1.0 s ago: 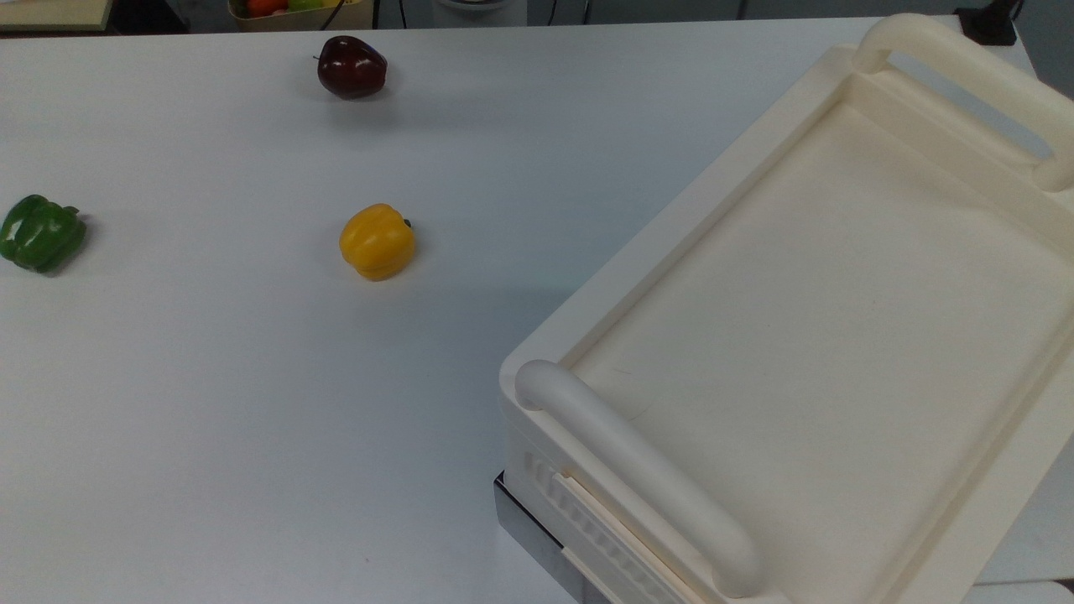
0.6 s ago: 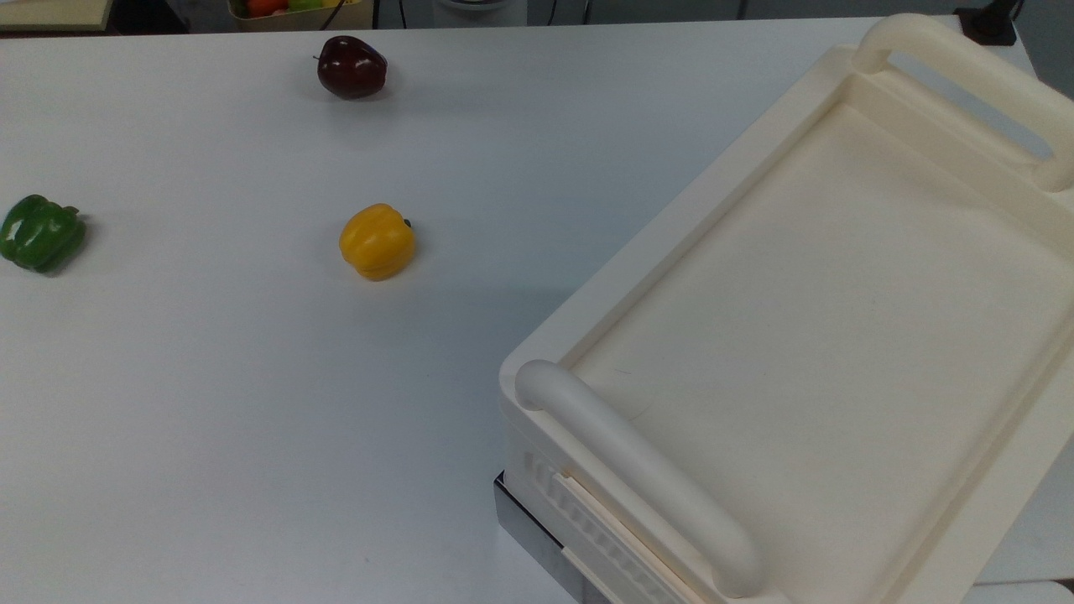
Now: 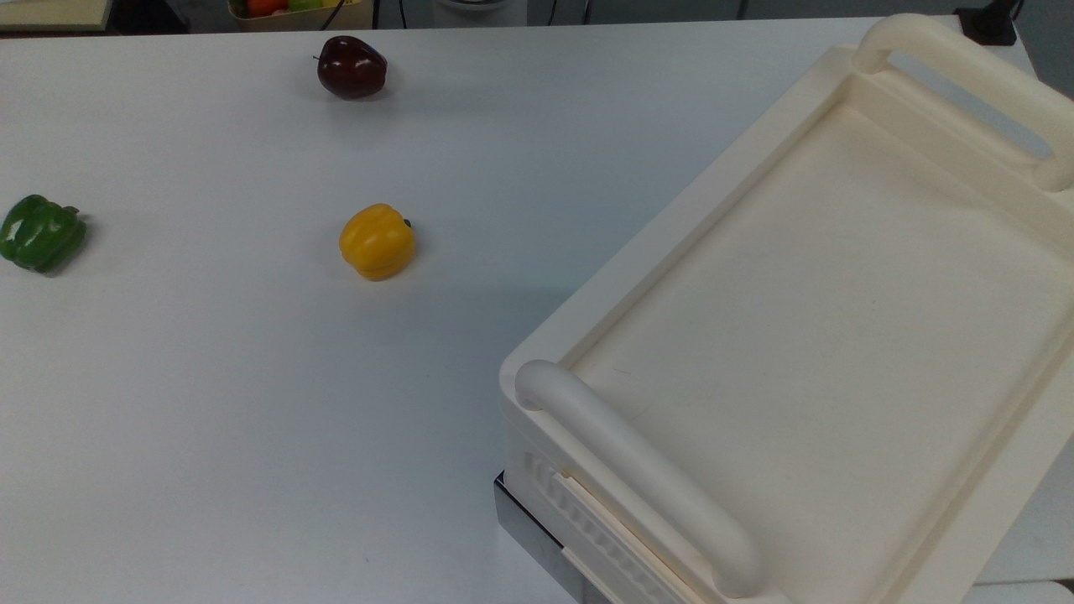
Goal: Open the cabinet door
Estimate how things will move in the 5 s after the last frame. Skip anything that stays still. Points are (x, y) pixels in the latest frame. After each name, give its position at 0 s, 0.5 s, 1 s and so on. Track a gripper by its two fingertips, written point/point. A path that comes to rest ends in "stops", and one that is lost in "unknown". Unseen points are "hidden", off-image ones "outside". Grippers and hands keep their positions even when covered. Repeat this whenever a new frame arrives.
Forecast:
black robot gripper: outside outside outside (342, 49)/(413, 30) (483, 117)/(556, 89) (601, 132)/(664, 102) (681, 135)/(730, 109) (701, 163)/(746, 138) (712, 183)/(739, 167) (716, 189)/(738, 176) (719, 190)/(741, 176)

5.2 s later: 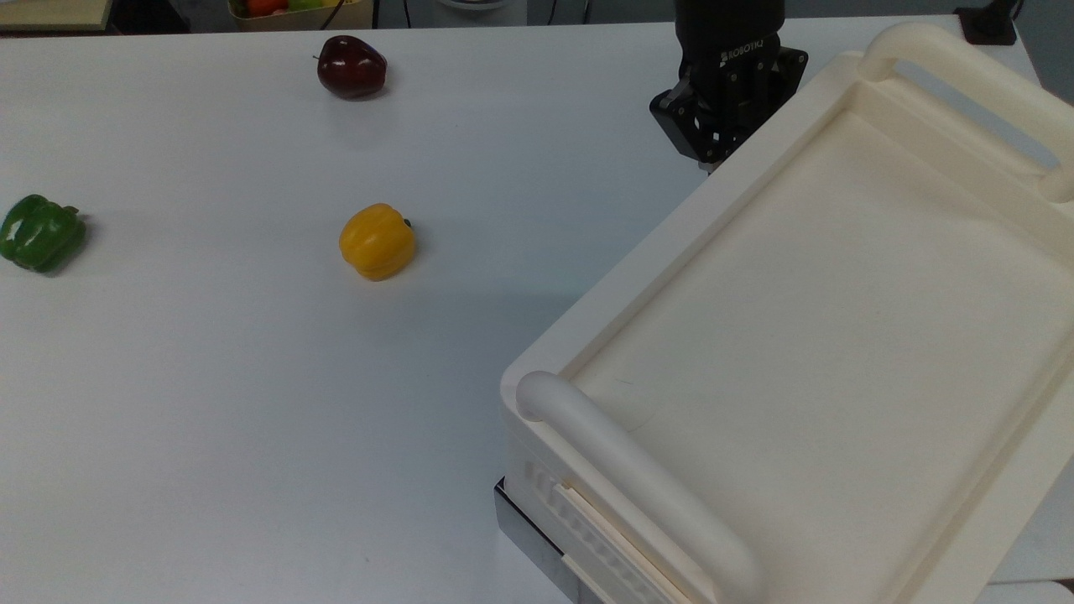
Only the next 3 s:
white cabinet door with copper handle: hidden hidden (634, 235) (531, 218) (433, 253) (391, 292) (376, 309)
black robot gripper: (720, 190)/(742, 176) (723, 184)/(743, 171) (645, 149)/(670, 136) (458, 78)/(496, 69) (279, 39)/(388, 35) outside outside

